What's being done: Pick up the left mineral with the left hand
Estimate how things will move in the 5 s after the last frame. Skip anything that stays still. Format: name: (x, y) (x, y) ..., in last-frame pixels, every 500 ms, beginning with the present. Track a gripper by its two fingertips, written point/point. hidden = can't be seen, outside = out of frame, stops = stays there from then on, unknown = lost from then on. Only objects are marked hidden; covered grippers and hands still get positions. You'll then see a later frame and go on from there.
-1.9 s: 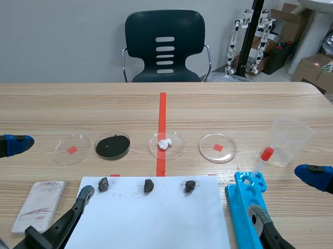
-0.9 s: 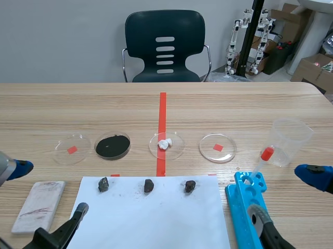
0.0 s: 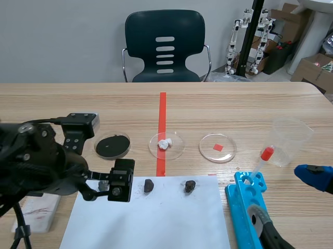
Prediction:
robot's left gripper: (79, 184)/(125, 184) (89, 176)/(131, 175) (82, 185)/(123, 183) (88, 182)/(119, 181) (96, 183)/(111, 182) (100, 183)/(106, 183) (103, 177)/(105, 177) (95, 180)/(112, 180) (91, 184)/(118, 183) (99, 185)/(125, 184) (103, 178)/(124, 178)

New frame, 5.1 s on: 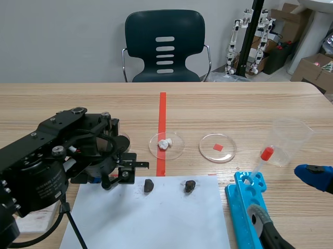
dark gray mineral: (108, 181) (108, 181) (108, 180) hidden hidden (69, 141) (74, 159) stops
robot's left gripper: (105, 179)/(124, 178) (108, 183)/(120, 182) (110, 184)/(118, 183) (97, 168)/(104, 167) (63, 148)/(71, 148) (68, 146)/(77, 149) (73, 162)/(82, 167) stops

